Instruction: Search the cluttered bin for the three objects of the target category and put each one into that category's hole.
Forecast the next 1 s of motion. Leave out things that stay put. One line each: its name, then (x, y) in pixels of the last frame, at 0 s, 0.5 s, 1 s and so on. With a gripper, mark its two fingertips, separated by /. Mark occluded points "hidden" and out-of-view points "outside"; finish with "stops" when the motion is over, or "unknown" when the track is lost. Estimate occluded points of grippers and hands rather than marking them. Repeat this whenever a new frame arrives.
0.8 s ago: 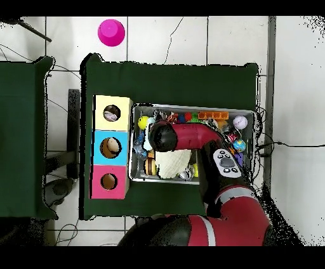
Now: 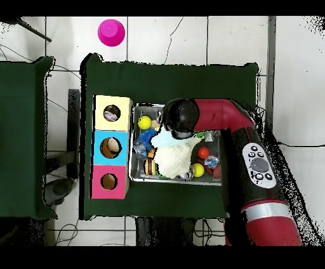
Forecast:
light blue cloth: (174, 133) (193, 119) (209, 102)
gripper: (176, 123)/(176, 123) (202, 104)/(202, 104) (216, 85)/(216, 85)

